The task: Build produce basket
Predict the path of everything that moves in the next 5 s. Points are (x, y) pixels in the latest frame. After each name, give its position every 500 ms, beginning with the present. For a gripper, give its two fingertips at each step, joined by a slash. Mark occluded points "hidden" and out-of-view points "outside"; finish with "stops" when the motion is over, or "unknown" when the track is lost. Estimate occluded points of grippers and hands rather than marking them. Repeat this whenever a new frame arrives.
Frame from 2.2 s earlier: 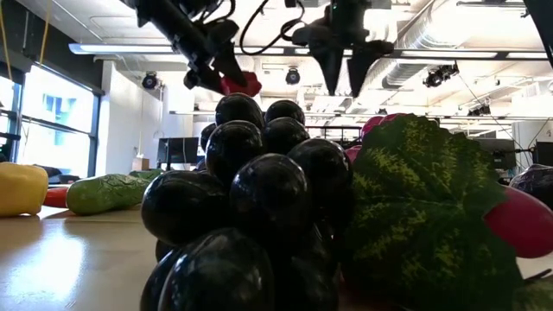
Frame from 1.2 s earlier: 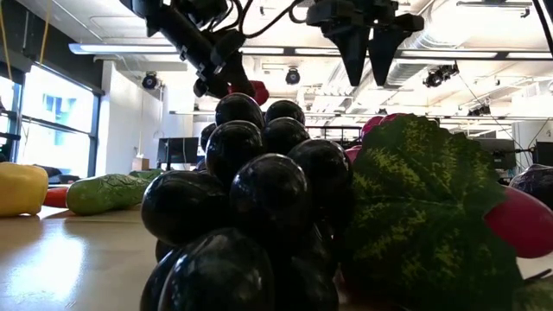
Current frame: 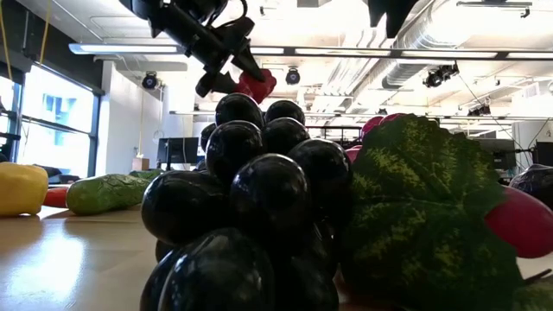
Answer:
red bell pepper: (256, 86) (265, 72) (270, 66) (274, 59) (278, 52) (266, 72) hidden hidden hidden hidden hidden
robot's left gripper: (251, 96)/(263, 81) (262, 80)/(273, 65) (266, 75)/(276, 59) (271, 70)/(281, 49) (276, 64)/(285, 42) (258, 85)/(272, 72) (256, 109)/(271, 97) (251, 110)/(268, 96) (246, 103)/(262, 83) (236, 99)/(248, 73) (227, 84)/(234, 58)
robot's right gripper: (375, 29)/(390, 38) (377, 28)/(388, 37) (382, 16)/(392, 28) (386, 4)/(397, 17) (383, 2)/(395, 16) (382, 1)/(394, 16) (382, 2)/(394, 16) (382, 1)/(394, 16) (382, 2)/(393, 16) (373, 0)/(384, 14) (392, 7)/(406, 23)

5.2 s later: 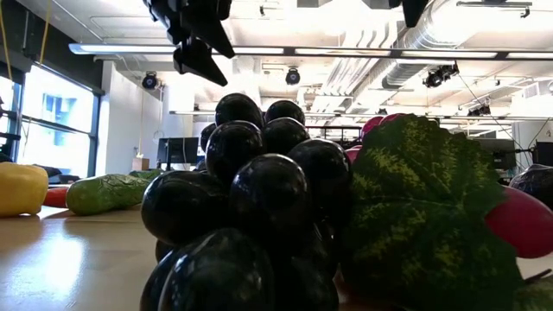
light green cabbage: hidden hidden hidden hidden hidden hidden (550, 162) (483, 96) (344, 70) (291, 77) (292, 92)
robot's left gripper: (226, 83)/(232, 59) (226, 84)/(232, 61) (226, 84)/(233, 61) (226, 84)/(232, 61) (226, 84)/(233, 61) (225, 85)/(234, 65) (226, 85)/(235, 65) (224, 91)/(235, 76) (221, 96)/(233, 84) stops
robot's right gripper: (398, 9)/(412, 26) (417, 7)/(430, 30) (537, 66)/(536, 78) outside outside outside outside (433, 101)/(454, 132) (303, 66)/(317, 93) (279, 62)/(286, 83) (287, 80)/(295, 93)

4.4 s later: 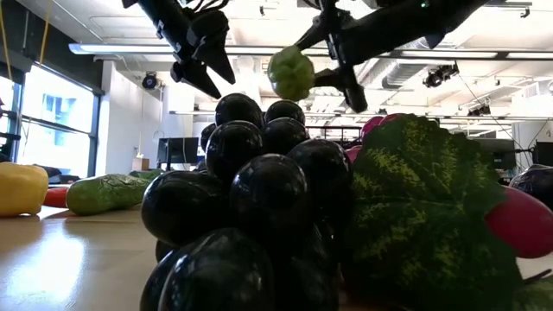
light green cabbage: (291, 73) (292, 92) hidden hidden hidden hidden hidden hidden hidden hidden hidden
orange carrot with green top: (97, 191) (97, 191) (97, 191) (97, 191) (97, 191) (97, 191) (97, 191) (97, 191) (109, 176) (123, 158) (138, 139)
robot's left gripper: (220, 97)/(234, 84) (218, 99)/(236, 82) (217, 99)/(237, 81) (181, 111)/(209, 96) (131, 112)/(165, 103) (67, 137)/(108, 136) (51, 172)/(96, 171) (43, 201)/(87, 199) (50, 203)/(72, 203) (62, 201)/(70, 201) (110, 154)/(117, 150)
robot's right gripper: (280, 61)/(288, 83) (284, 76)/(292, 90) (295, 92)/(305, 105) (295, 95)/(311, 114) (293, 90)/(308, 112) (301, 55)/(312, 80) (301, 54)/(312, 79) (301, 53)/(312, 79) (301, 52)/(312, 79) (300, 51)/(311, 78) (293, 35)/(304, 66)

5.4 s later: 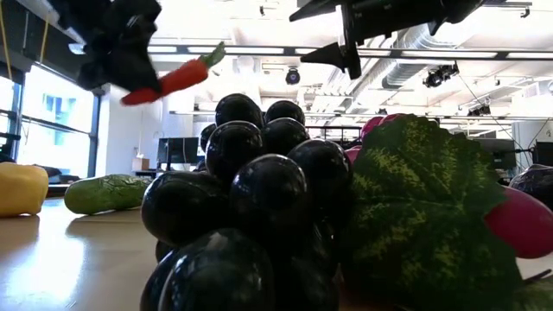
orange carrot with green top: (176, 79) (218, 58) (245, 85) (271, 86) hidden hidden hidden hidden hidden hidden hidden
robot's left gripper: (158, 98)/(163, 92) (203, 81)/(208, 76) (226, 107)/(231, 103) (253, 105)/(259, 99) (247, 109)/(257, 101) (228, 92)/(235, 83) (193, 91)/(200, 81) (185, 95)/(191, 87) stops
robot's right gripper: (291, 21)/(301, 58) (290, 16)/(300, 58) (290, 14)/(301, 60) (287, 3)/(299, 52) outside/(304, 47) (269, 33)/(310, 90) (258, 92)/(315, 143) (260, 137)/(324, 181) (253, 164)/(314, 206) (262, 184)/(309, 214) (281, 196)/(301, 209)

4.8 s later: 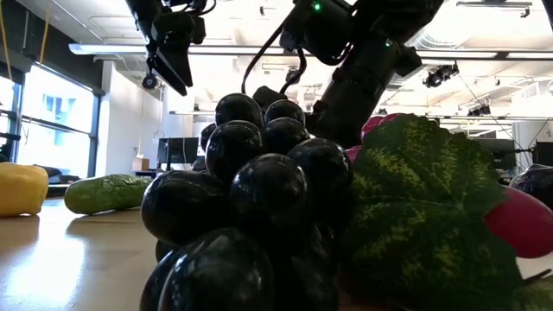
slender light green gourd: hidden hidden hidden (284, 102) (303, 100) (314, 105) (314, 114) hidden hidden hidden hidden
robot's left gripper: (186, 95)/(190, 87) (186, 95)/(191, 87) (186, 95)/(191, 87) (185, 95)/(192, 87) (183, 95)/(194, 86) (164, 101)/(176, 95) (161, 101)/(171, 98) (158, 107)/(163, 104) (164, 128)/(155, 124) (153, 158)/(141, 157) (154, 171)/(143, 171)
robot's right gripper: (277, 194)/(306, 212) (279, 183)/(298, 196) (273, 123)/(287, 136) (281, 73)/(291, 85) (299, 74)/(311, 85) (305, 87)/(316, 96) (305, 88)/(321, 101) stops

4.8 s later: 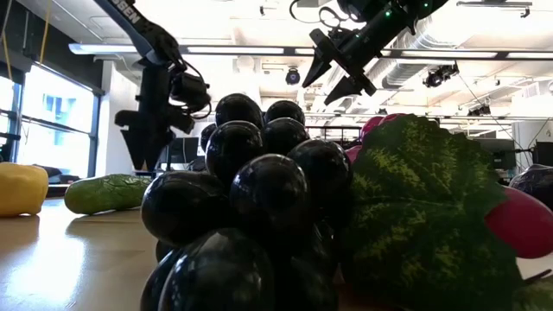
slender dark purple eggplant: hidden hidden hidden hidden hidden (146, 163) (165, 132) (208, 92) (251, 72) (266, 79) hidden
robot's left gripper: (150, 170)/(139, 169) (151, 177)/(139, 176) (149, 189)/(138, 190) (147, 189)/(143, 190) (143, 189)/(141, 189) (151, 167)/(151, 167) (169, 131)/(169, 132) (219, 89)/(220, 89) (258, 71)/(258, 71) (273, 83)/(274, 82) (270, 80)/(276, 81)
robot's right gripper: (304, 87)/(323, 103) (304, 87)/(323, 103) (304, 87)/(323, 103) (304, 87)/(323, 103) (304, 87)/(324, 103) (304, 87)/(324, 103) (309, 95)/(331, 111) (315, 99)/(339, 115) (344, 85)/(370, 99) (380, 90)/(414, 103) (412, 86)/(458, 97)

